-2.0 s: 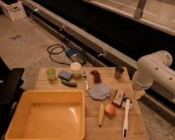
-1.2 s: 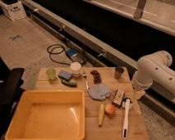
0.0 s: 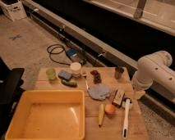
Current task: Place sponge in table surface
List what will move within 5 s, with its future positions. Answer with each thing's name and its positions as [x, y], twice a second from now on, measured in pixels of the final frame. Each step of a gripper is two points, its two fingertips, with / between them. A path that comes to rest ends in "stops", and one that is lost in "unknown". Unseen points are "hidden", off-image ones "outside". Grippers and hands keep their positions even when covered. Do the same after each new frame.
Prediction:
robot's right gripper: [135, 100]/[131, 84] [129, 92]/[124, 75] [111, 82]/[106, 66] [108, 81]/[103, 66] [103, 80]/[98, 65] [89, 78]/[83, 64] [79, 76]/[71, 63] [76, 76]/[67, 64] [74, 77]/[66, 65] [71, 79]/[64, 67] [68, 79]/[60, 69]

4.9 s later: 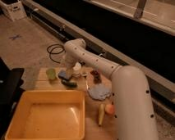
robot's right gripper: [69, 79]/[61, 68] [68, 79]/[60, 69] [68, 79]/[61, 69] [68, 79]/[61, 69] [69, 80]/[62, 70] [69, 80]/[62, 71] [69, 80]/[63, 71] [68, 81]/[64, 73] [67, 77]/[66, 76] stops

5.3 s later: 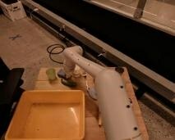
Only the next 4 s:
blue-grey sponge: [64, 74] [61, 69] [59, 64] [61, 65] [62, 67] [63, 70] [63, 73] [63, 75] [63, 75]
robot's right gripper: [67, 77]/[66, 76] [63, 70]/[62, 69] [62, 68]/[61, 67] [63, 69]/[63, 68] [64, 71]/[64, 70] [65, 73]/[64, 72] [65, 76]/[64, 75] [66, 81]/[63, 75] [68, 84]/[62, 73]

